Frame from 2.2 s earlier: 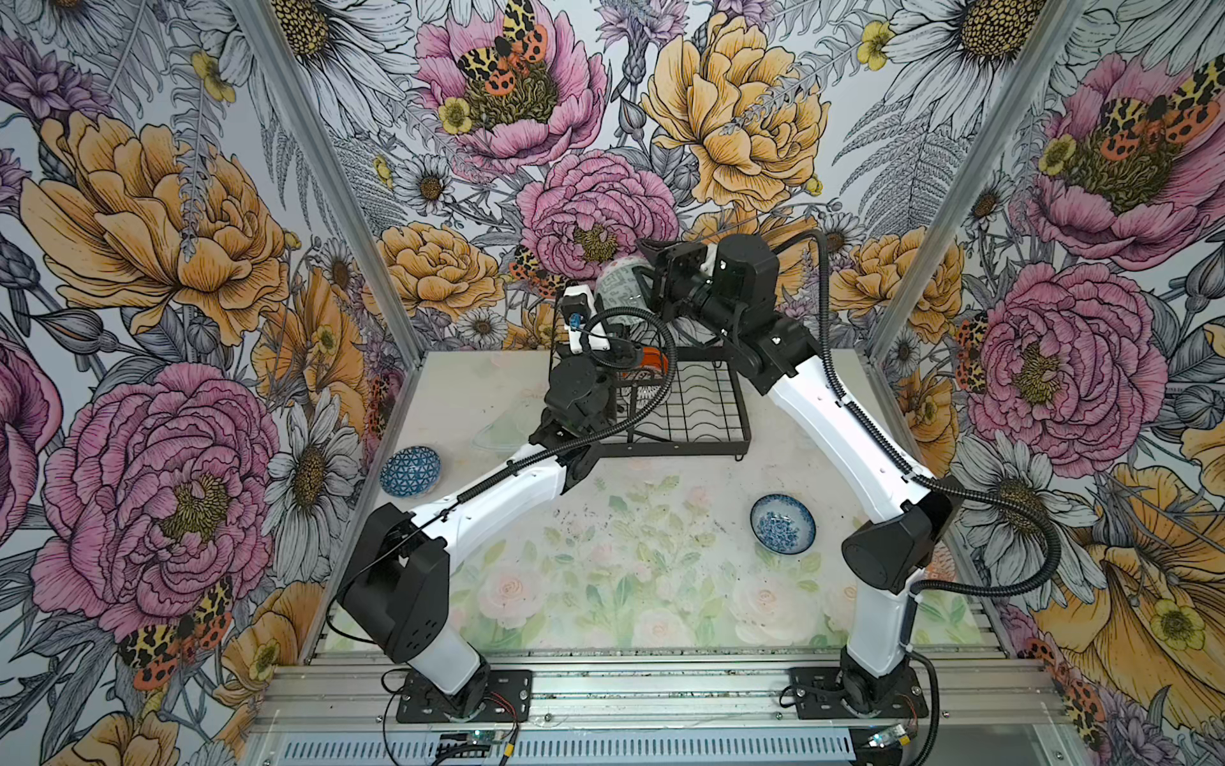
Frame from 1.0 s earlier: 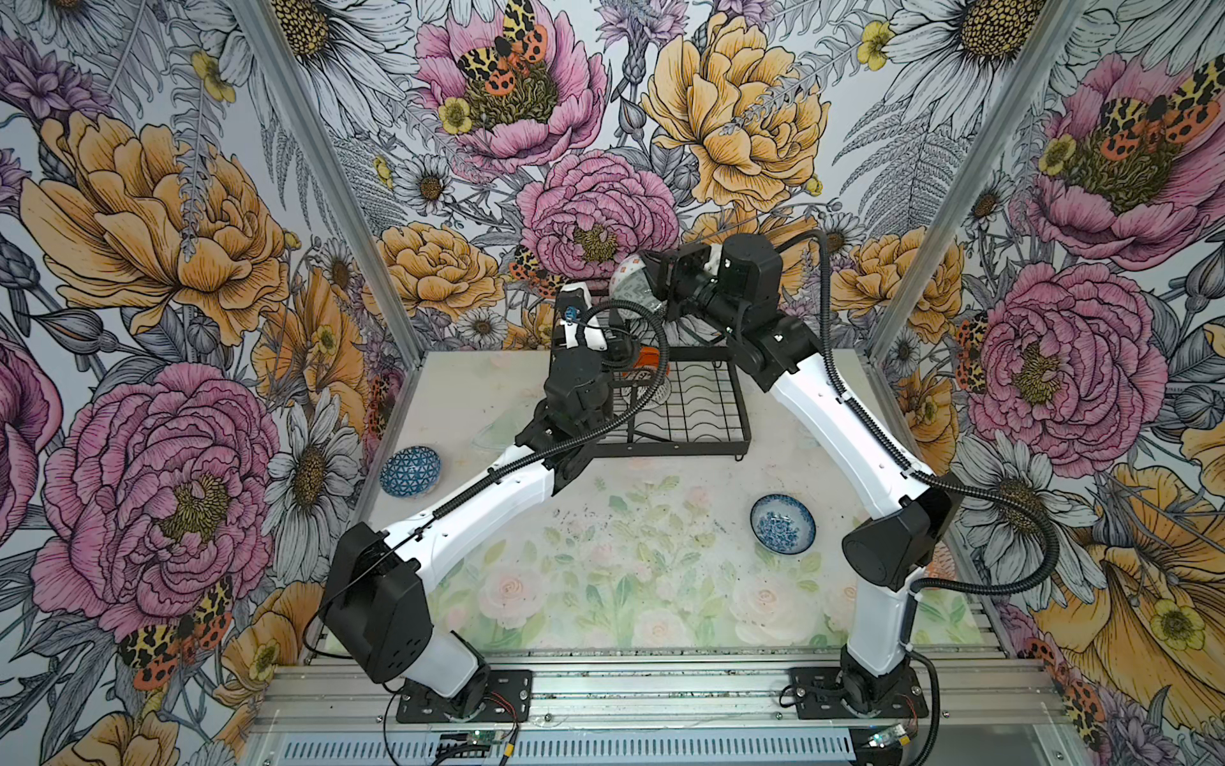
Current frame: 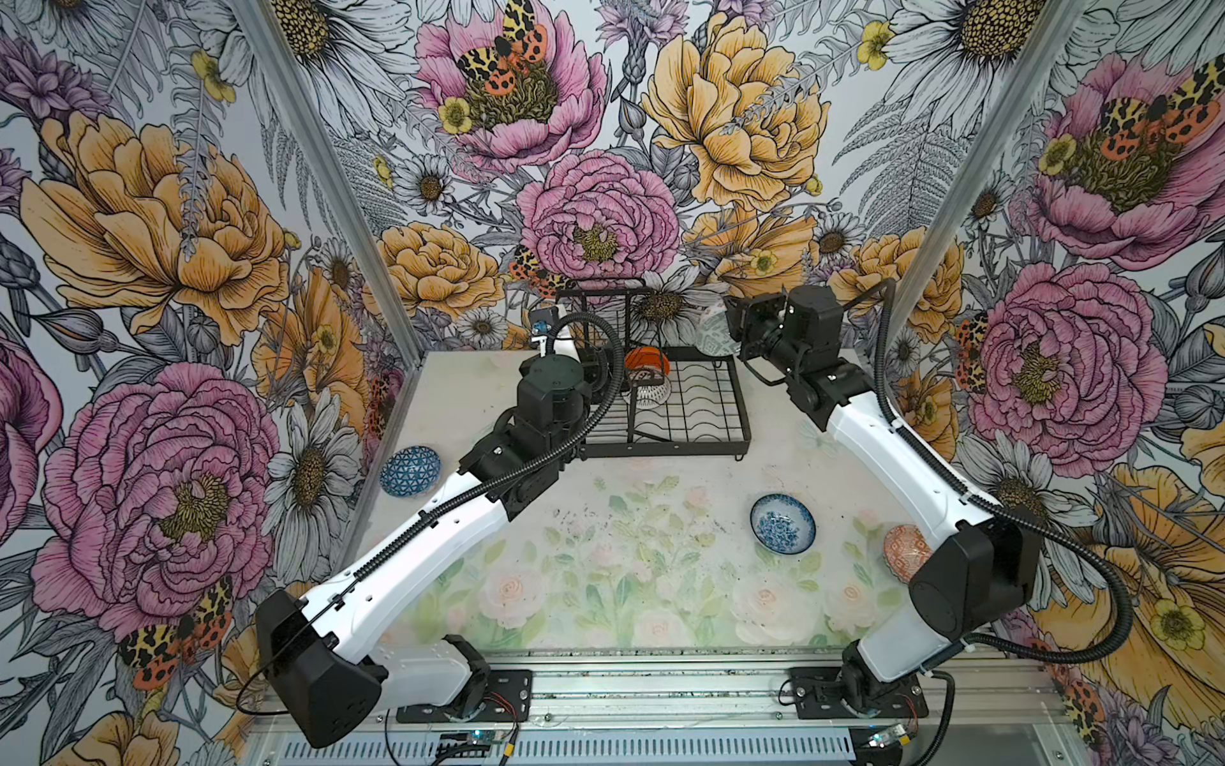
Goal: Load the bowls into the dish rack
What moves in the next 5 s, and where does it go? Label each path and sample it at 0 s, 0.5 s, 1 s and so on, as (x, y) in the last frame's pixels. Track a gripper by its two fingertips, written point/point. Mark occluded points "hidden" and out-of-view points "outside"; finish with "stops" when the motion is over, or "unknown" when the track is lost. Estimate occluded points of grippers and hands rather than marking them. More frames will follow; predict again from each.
pale green patterned bowl: (716, 327) (735, 375) (718, 386) (687, 405) (665, 408) (653, 410) stops
left gripper: (590, 358)/(612, 364) (628, 381)/(645, 391) (634, 389)/(648, 402) (627, 390)/(640, 404) (615, 389)/(627, 404) stops
right gripper: (723, 299)/(727, 314) (743, 350)/(745, 364) (722, 361)/(725, 375) (689, 380)/(692, 393) (667, 385)/(671, 397) (652, 388)/(657, 399) stops

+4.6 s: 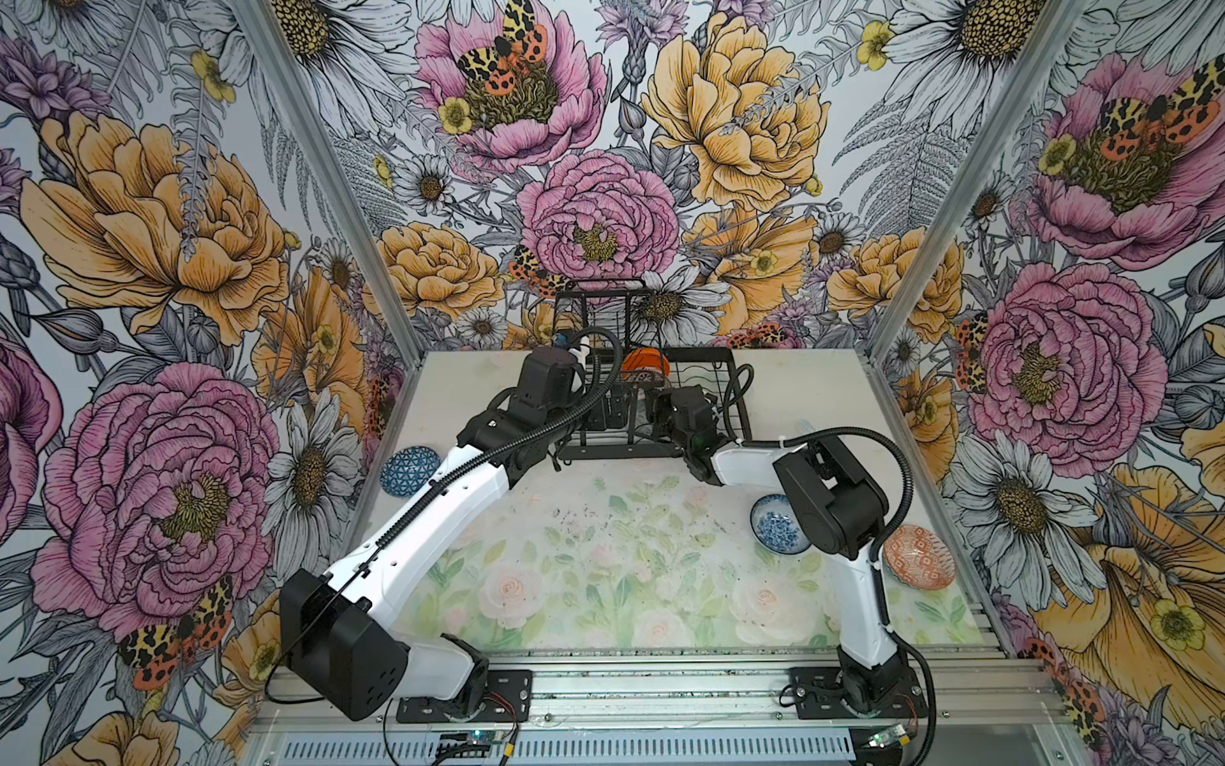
left gripper: (612, 389)/(624, 404) (612, 389)/(624, 404) (612, 389)/(624, 404) (612, 388)/(623, 403) (611, 387)/(622, 402) (612, 388)/(623, 403) (612, 389)/(623, 404) (617, 391)/(630, 406) (610, 392)/(624, 407) (567, 387)/(580, 400) (501, 412)/(515, 424)
right gripper: (645, 393)/(649, 404) (644, 393)/(649, 404) (644, 392)/(649, 404) (649, 390)/(652, 405) (654, 387)/(654, 406) (662, 382)/(661, 405) (676, 377)/(675, 405) (697, 384)/(701, 412) (713, 417)/(722, 439) (722, 460)/(731, 483) (723, 460)/(732, 484)

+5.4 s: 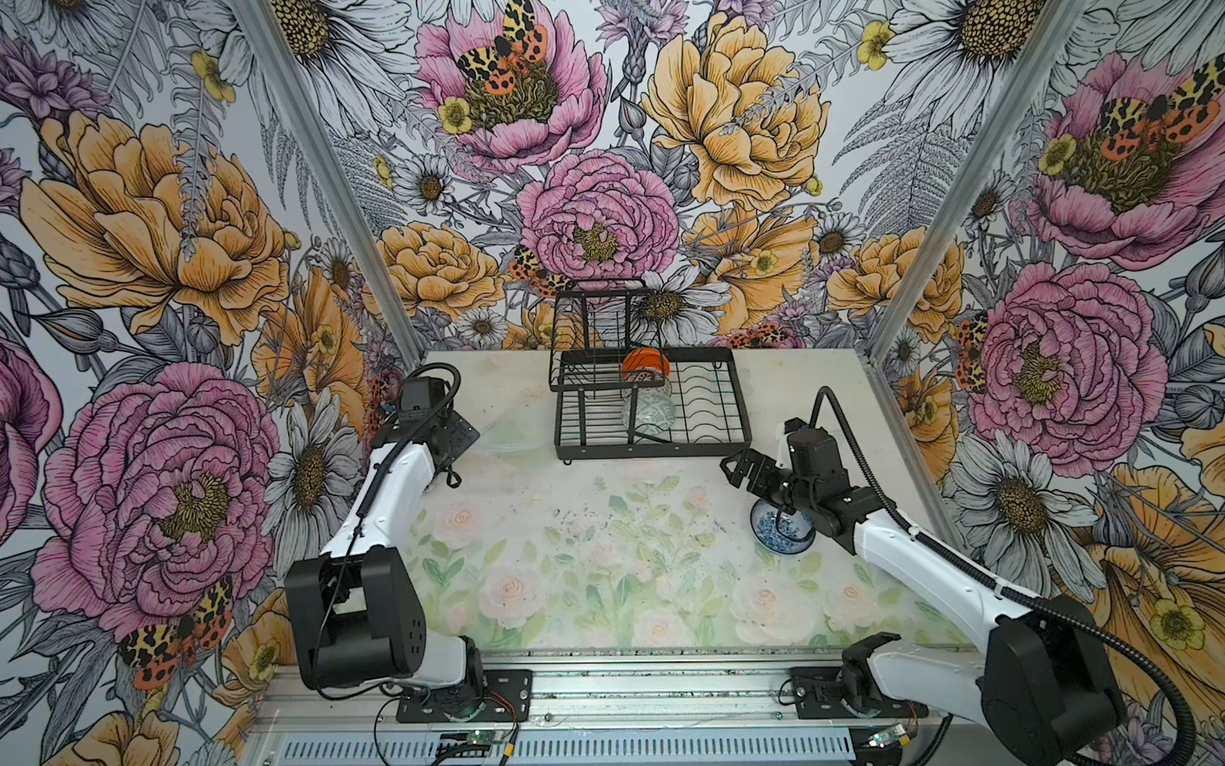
dark blue patterned bowl: (410, 469) (410, 469) (415, 467) (452, 472) (488, 477) (523, 486) (558, 512) (599, 520) (609, 518) stops
left gripper: (448, 433)/(463, 442) (438, 446)/(454, 452) (436, 456)/(450, 458) (472, 462)/(485, 465) (508, 468)/(521, 471) (543, 479)/(557, 483) (582, 507)/(596, 511) (624, 523)/(639, 527) (634, 518)/(650, 522) (637, 511)/(658, 515) (610, 503)/(631, 504)

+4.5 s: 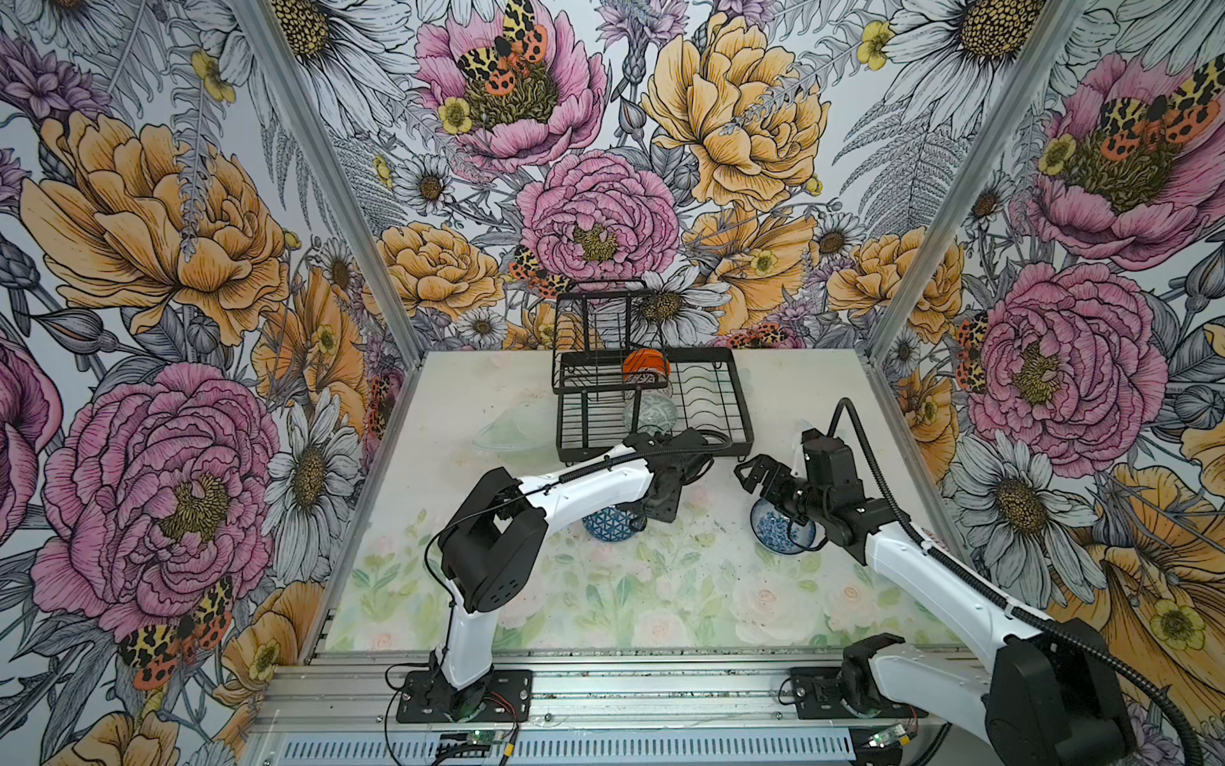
dark blue patterned bowl: (612, 515) (612, 514) (612, 513) (613, 513) (614, 513) (612, 515) (617, 501) (651, 421) (639, 312) (661, 312) (680, 316)
left gripper: (637, 511)/(658, 515) (610, 503)/(631, 504) (589, 499)/(609, 498) (592, 514)/(607, 506) (588, 516)/(600, 510) (586, 519)/(597, 513) (592, 511)/(602, 504) (626, 444)/(632, 435) (618, 341)/(628, 335) (644, 341)/(654, 335) (662, 345)/(672, 339)
right gripper: (737, 467)/(748, 490) (727, 467)/(739, 490) (710, 467)/(722, 490) (667, 469)/(685, 492) (651, 476)/(674, 499) (651, 481)/(676, 504) (689, 462)/(708, 486) (737, 368)/(745, 394) (731, 264)/(745, 295) (710, 254)/(724, 286) (694, 256)/(709, 289)

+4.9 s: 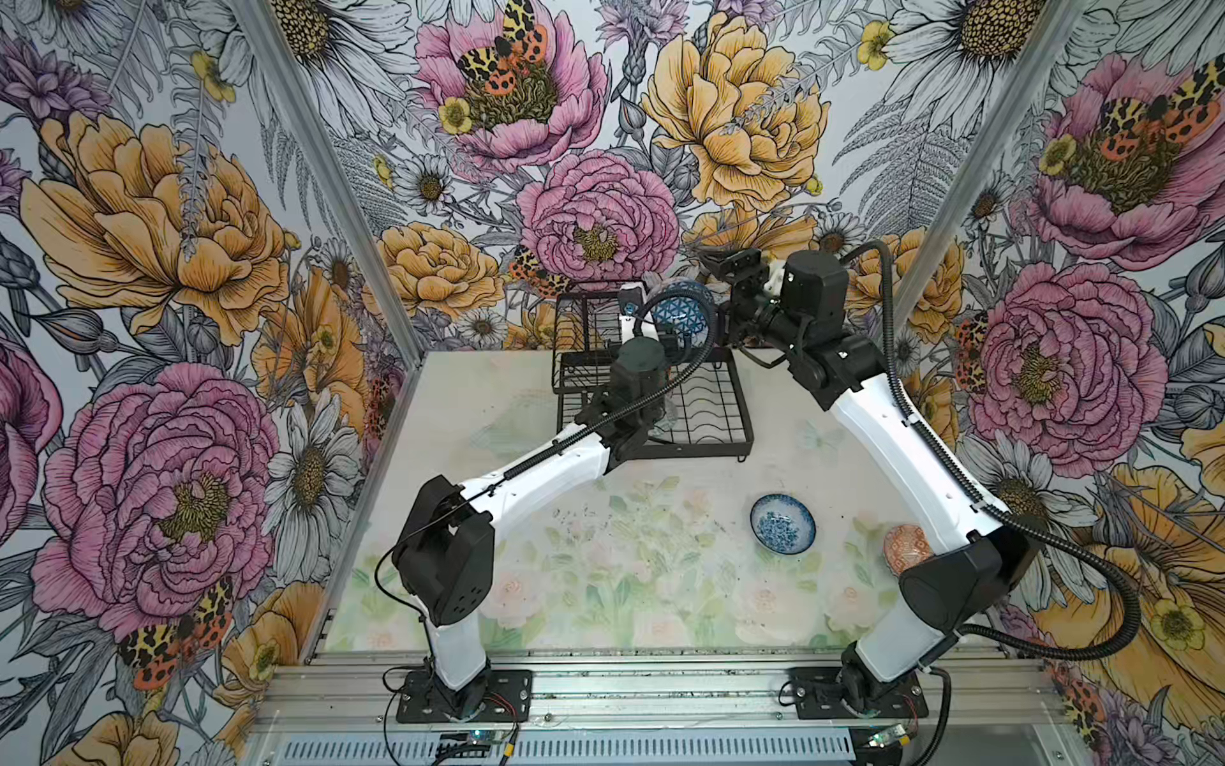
dark blue patterned bowl: (680, 316) (680, 318) (680, 319) (683, 320) (683, 320) (691, 320) (735, 327) (735, 339) (718, 360) (704, 359) (699, 361)
left gripper: (662, 345)/(672, 339) (663, 346)/(673, 341) (664, 348)/(674, 342) (669, 350)/(678, 344) (665, 347)/(684, 351) (641, 343)/(664, 350) (668, 373)/(689, 383) (670, 364)/(689, 373) stops
right gripper: (695, 253)/(710, 287) (690, 267)/(704, 298) (684, 281)/(698, 308) (686, 290)/(694, 306) (687, 291)/(693, 304) (697, 289)/(702, 304) (739, 299)/(743, 314) (735, 314)/(741, 327) (716, 341)/(722, 352) (701, 339)/(707, 351) (696, 341)/(702, 352)

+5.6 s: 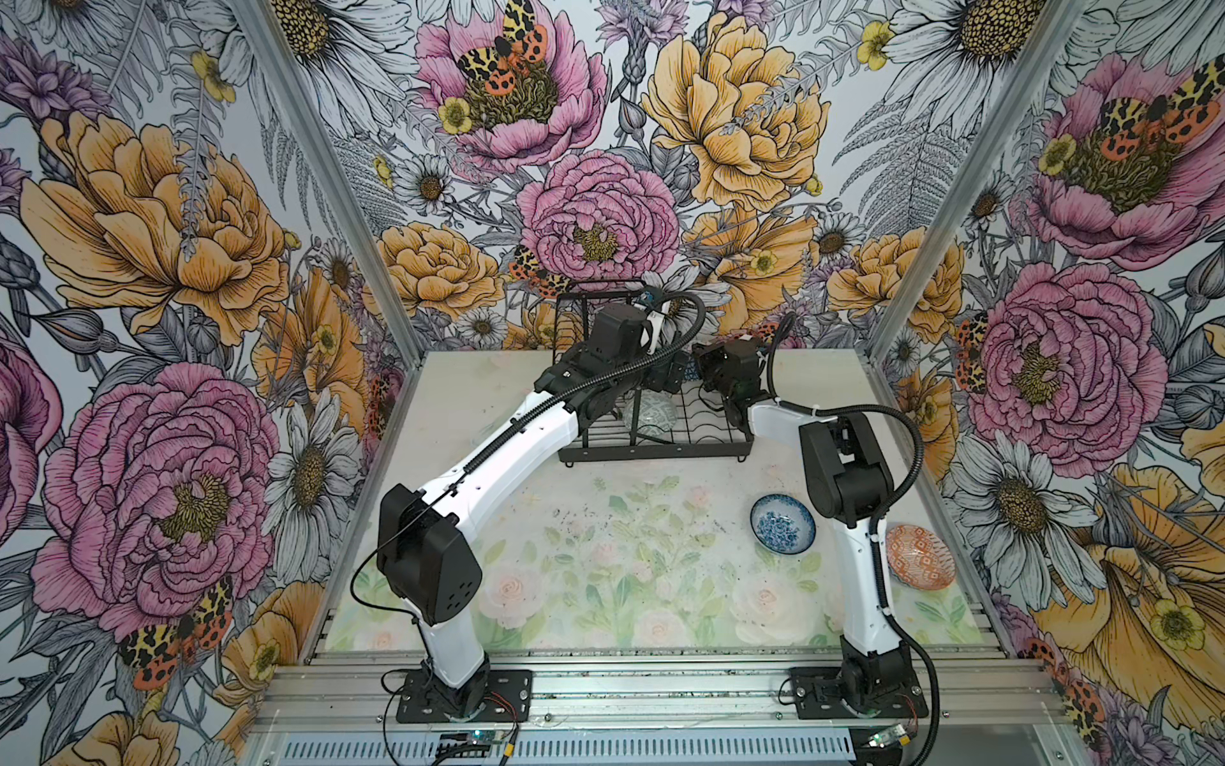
right gripper: (693, 347)/(699, 358) (693, 347)/(699, 358) (694, 349)/(699, 360) (694, 351)/(699, 362) (695, 352)/(699, 364) (695, 352)/(699, 364) (696, 352)/(700, 364) (697, 351)/(701, 365) (698, 347)/(702, 366) (710, 336)/(713, 358) (722, 324)/(723, 350)

